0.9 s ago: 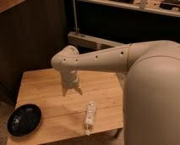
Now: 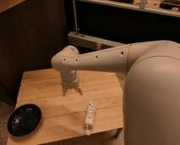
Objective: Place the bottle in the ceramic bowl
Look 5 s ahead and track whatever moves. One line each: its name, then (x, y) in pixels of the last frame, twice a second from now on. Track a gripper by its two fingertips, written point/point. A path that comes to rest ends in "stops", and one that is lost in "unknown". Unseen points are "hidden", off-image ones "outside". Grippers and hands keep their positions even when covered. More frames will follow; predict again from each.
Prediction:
small white bottle: (90, 116) (90, 116) (90, 116) (90, 116) (90, 116) (90, 116) (90, 116) (88, 115) (85, 112) (73, 106) (50, 100)
robot's right gripper: (64, 94)/(81, 92) (64, 94)/(81, 92) (64, 94)/(81, 92) (66, 94)/(84, 93) (80, 97)/(97, 98) (84, 104)/(100, 106) (81, 107)/(97, 109) (80, 110)/(95, 112) (83, 108)/(88, 109) (73, 98)/(75, 98) (48, 92)/(49, 92)

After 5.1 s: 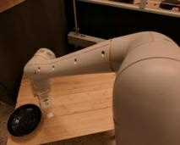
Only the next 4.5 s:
small white bottle: (44, 99) (42, 98) (40, 98) (30, 97) (15, 97) (14, 104) (22, 111) (30, 115) (30, 117) (29, 118)
black ceramic bowl: (24, 120) (24, 120) (24, 120) (24, 120) (24, 120) (24, 120) (24, 120) (29, 122) stops
robot's right gripper: (44, 92)/(45, 91) (37, 91)/(39, 90) (37, 91)/(39, 90) (27, 87)/(28, 87) (8, 87)/(9, 86) (6, 97)/(7, 96) (11, 105)/(15, 102) (15, 116)/(28, 105) (16, 117)/(30, 105) (16, 117)/(31, 104)

